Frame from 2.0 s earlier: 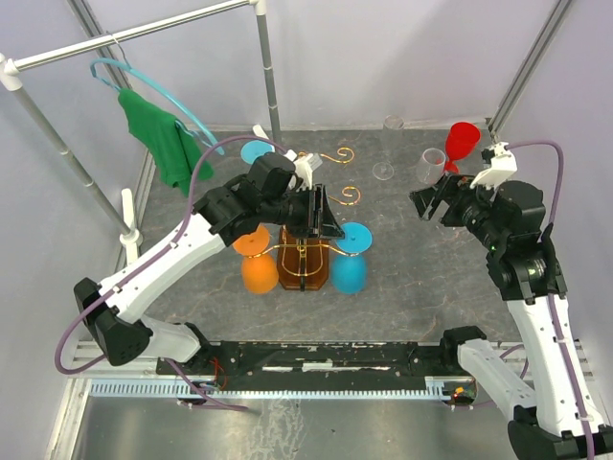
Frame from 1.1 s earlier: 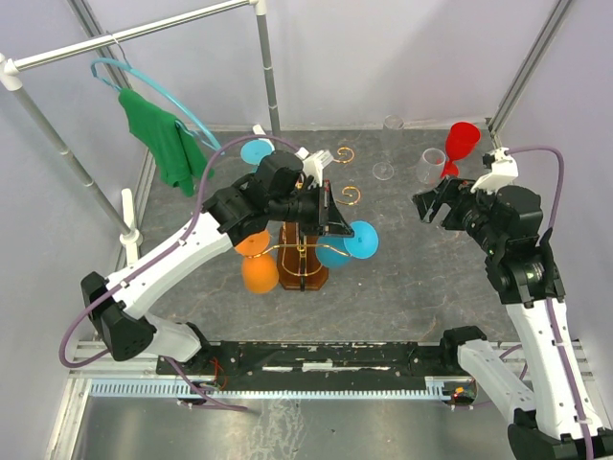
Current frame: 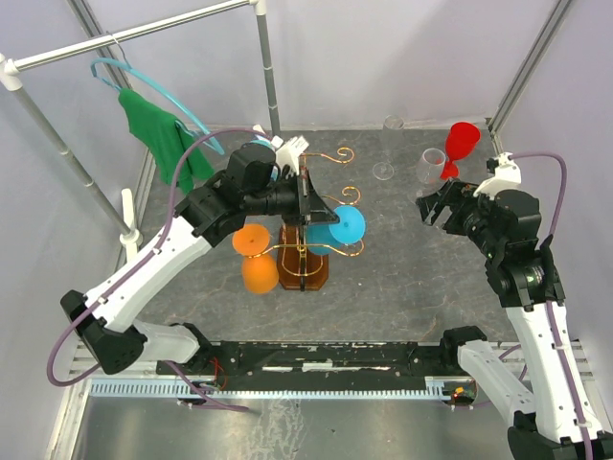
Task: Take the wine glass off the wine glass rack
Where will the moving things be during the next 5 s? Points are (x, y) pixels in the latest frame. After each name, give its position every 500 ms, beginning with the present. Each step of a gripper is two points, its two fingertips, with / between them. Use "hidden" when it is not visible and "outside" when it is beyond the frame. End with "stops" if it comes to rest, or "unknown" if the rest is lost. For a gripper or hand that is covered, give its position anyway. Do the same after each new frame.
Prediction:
blue wine glass: (335, 230) (357, 219) (372, 211) (364, 207) (370, 206) (377, 204) (381, 200) (466, 157) (501, 190) (500, 178) (493, 175)
robot's left gripper: (338, 219)/(338, 219) (368, 202)/(368, 202) (355, 211)/(355, 211) (346, 221)/(346, 221) (353, 221)/(353, 221) (359, 223)/(359, 223) (350, 215)/(345, 239) (296, 222)/(292, 258) (308, 222)/(307, 252) (310, 222)/(311, 248) (312, 221)/(314, 246)
robot's right gripper: (419, 199)/(450, 204) (416, 206)/(446, 217) (411, 199)/(426, 222) (400, 185)/(390, 217) (395, 174)/(381, 209) (386, 174)/(374, 204) (389, 172)/(379, 200) (476, 134)/(488, 159) (510, 169)/(536, 189) (500, 167)/(526, 182) (486, 165)/(513, 177)

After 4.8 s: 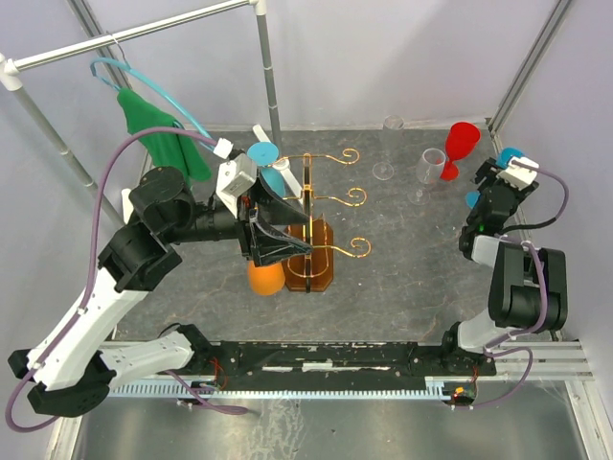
blue wine glass: (499, 173) (483, 177) (480, 180) (480, 188) (481, 197) stops
green cloth on a light blue hanger: (159, 127) (159, 127) (159, 127) (159, 127) (159, 127) (159, 127) (159, 127) (159, 127) (158, 126) (149, 123) (155, 114)
robot's left gripper: (311, 221)/(313, 247) (314, 220)/(316, 245) (314, 221)/(316, 246) (313, 221)/(316, 246) (301, 215)/(308, 242) (273, 183)/(301, 193) (295, 160)/(297, 159) (284, 141)/(286, 140) (266, 146)/(271, 143) (251, 152)/(256, 148) (244, 159)/(247, 156)
robot's right gripper: (494, 162)/(521, 176) (475, 168)/(503, 178) (468, 172)/(497, 180) (468, 179)/(498, 188) (472, 181)/(506, 192) (491, 157)/(525, 169) (472, 170)/(499, 176) (468, 174)/(495, 180) stops

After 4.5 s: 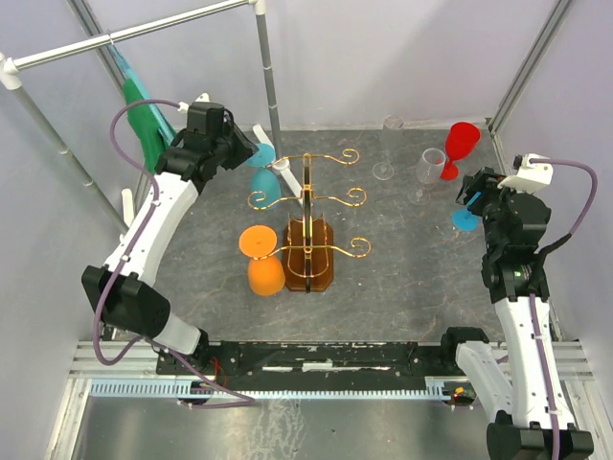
light blue wine glass: (264, 176) (269, 172) (270, 174) (269, 175) (258, 176) (248, 176) (259, 177) (272, 147) (286, 118) (303, 119) (322, 145)
green cloth on a light blue hanger: (148, 123) (156, 113) (152, 117) (147, 121) (145, 120) (145, 123) (145, 124) (147, 123) (149, 122) (157, 135) (171, 160)
robot's left gripper: (250, 152)/(255, 148) (243, 160)/(247, 157) (242, 168)/(249, 161) (244, 169)/(252, 160) (249, 156)/(249, 156) (248, 155)/(248, 155) (254, 164)/(254, 164) (263, 150)/(263, 150) (272, 111)/(272, 111) (278, 119)/(278, 119) (300, 165)/(300, 165)
robot's right gripper: (467, 175)/(495, 182) (467, 177)/(495, 184) (468, 177)/(496, 184) (467, 177)/(496, 185) (467, 178)/(496, 186) (466, 179)/(495, 187) (466, 179)/(495, 187) (466, 179)/(495, 187) (463, 180)/(492, 187) (425, 134)/(432, 150) (374, 143)/(362, 179)

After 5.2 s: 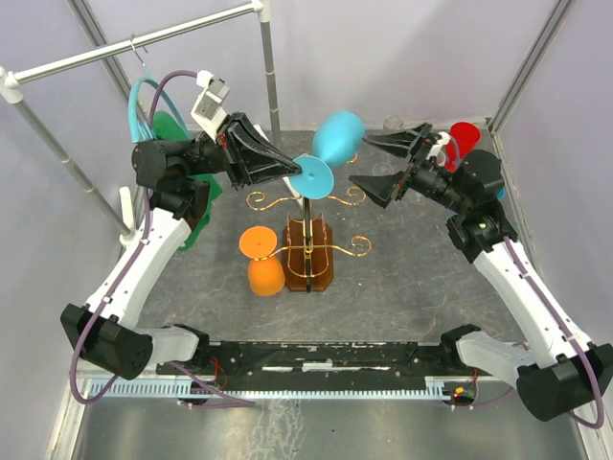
light blue wine glass: (329, 153) (325, 157) (322, 159) (329, 162) (334, 166) (339, 163) (345, 161) (349, 159) (360, 159) (408, 174) (412, 187)
green cloth on a light blue hanger: (175, 168) (180, 168) (178, 162) (158, 173) (153, 182) (155, 173) (160, 161) (163, 149) (147, 139) (160, 139) (150, 141)
robot's left gripper: (302, 167)/(302, 167) (307, 173)/(307, 173) (308, 172)/(307, 176) (292, 168)/(294, 197) (287, 174)/(297, 201) (291, 184)/(302, 206) (303, 195)/(306, 212) (306, 201)/(299, 219) (299, 208)/(289, 228) (300, 211)/(290, 233) (302, 213)/(293, 233)
robot's right gripper: (363, 139)/(350, 176) (319, 130)/(308, 165) (315, 124)/(304, 157) (327, 128)/(317, 158) (331, 132)/(324, 160) (336, 127)/(330, 155) (342, 125)/(337, 152) (345, 124)/(341, 151) (351, 124)/(348, 150) (406, 143)/(431, 159) (399, 173)/(430, 174)

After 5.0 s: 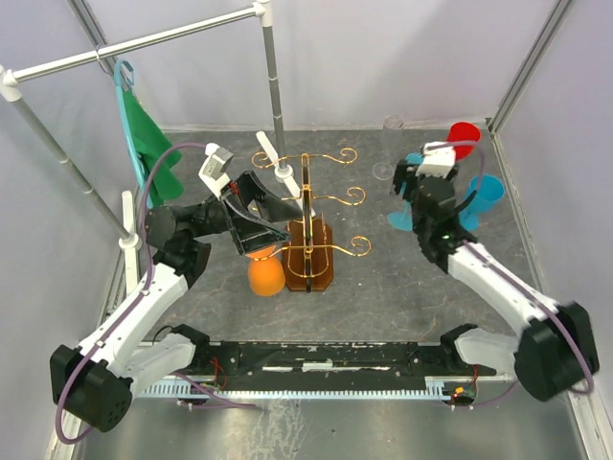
light blue wine glass: (414, 188) (392, 180) (391, 186) stops
orange wine glass: (262, 261) (262, 261) (262, 261) (262, 261) (262, 261) (262, 261) (262, 261) (262, 260) (255, 253) (246, 250) (250, 258)
green cloth on a light blue hanger: (148, 142) (161, 137) (154, 137) (159, 136) (156, 137) (160, 136) (154, 138) stops
robot's left gripper: (302, 213)/(293, 233) (304, 214)/(296, 232) (304, 215)/(297, 232) (303, 213)/(298, 230) (279, 211)/(286, 218) (237, 244)/(245, 241) (236, 254)/(246, 249) (245, 248)/(252, 244) (250, 243)/(250, 243) (241, 240)/(241, 240) (247, 250)/(247, 250)
robot's right gripper: (402, 169)/(433, 171) (379, 164)/(410, 163) (374, 163)/(405, 160) (379, 162)/(413, 157) (399, 155)/(438, 146) (395, 173)/(432, 164) (400, 175)/(438, 165) (404, 178)/(442, 168) (405, 179)/(444, 169) stops

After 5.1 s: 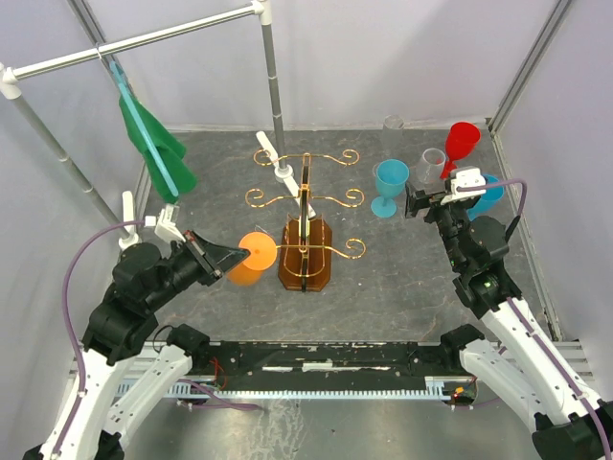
orange wine glass: (251, 259) (277, 225) (275, 207) (289, 200) (295, 192) (298, 186) (310, 193) (309, 193) (373, 180) (430, 178) (469, 206)
robot's left gripper: (249, 250)/(249, 250) (267, 222)/(267, 222) (264, 210)/(264, 210) (276, 216)/(276, 216) (281, 214)/(281, 214) (291, 213)/(291, 213) (293, 216)/(293, 216) (290, 213)/(291, 222) (275, 208)/(277, 236) (266, 212)/(272, 240) (266, 213)/(273, 240)
robot's right gripper: (408, 181)/(447, 173) (410, 183)/(449, 174) (414, 168)/(453, 166) (355, 190)/(363, 211) (347, 178)/(339, 213) (321, 171)/(315, 208) (312, 154)/(304, 191) (312, 151)/(303, 184) (370, 134)/(359, 161) (443, 146)/(440, 168) (476, 181)/(498, 196)

